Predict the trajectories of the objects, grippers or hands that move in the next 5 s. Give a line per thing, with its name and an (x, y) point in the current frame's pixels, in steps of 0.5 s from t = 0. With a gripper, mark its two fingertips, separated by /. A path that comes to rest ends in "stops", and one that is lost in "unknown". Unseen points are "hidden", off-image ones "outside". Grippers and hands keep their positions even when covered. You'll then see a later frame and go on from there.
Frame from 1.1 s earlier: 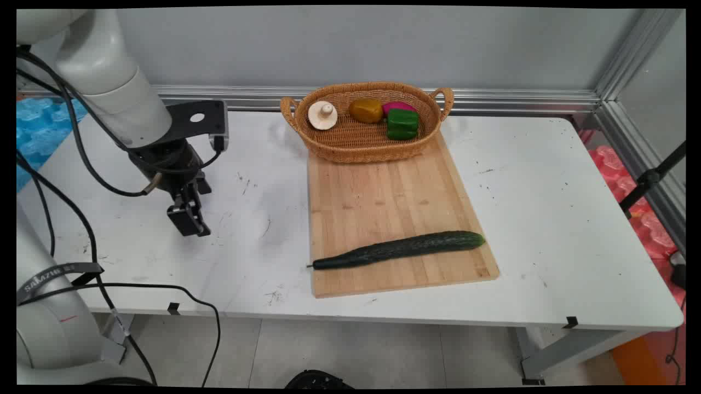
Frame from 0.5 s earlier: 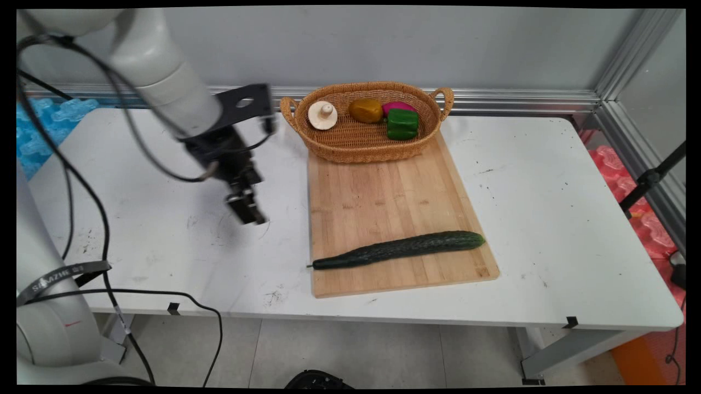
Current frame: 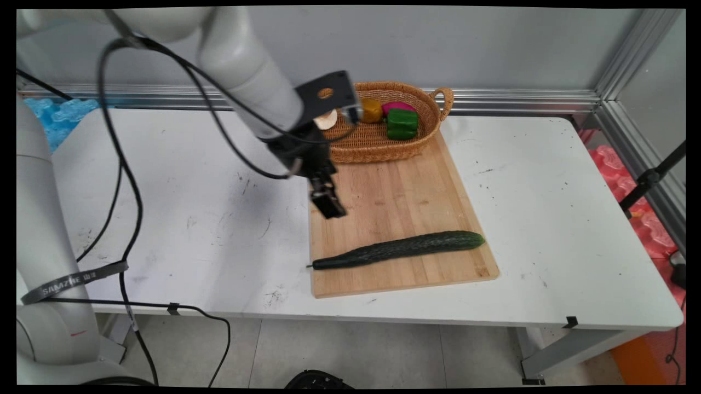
green cucumber: (400, 247) (400, 247) (400, 247) (400, 247) (400, 247) (405, 241) (413, 211) (413, 165) (402, 130) (393, 117) (384, 112)
black robot gripper: (340, 216)/(332, 176) (383, 234)/(374, 194) (404, 252)/(394, 213) (411, 265)/(401, 229) (410, 264)/(403, 239) (415, 256)/(409, 235) (420, 223)/(415, 203) (420, 176)/(414, 158) (408, 139)/(404, 123) (397, 125)/(394, 110) (387, 118)/(384, 104)

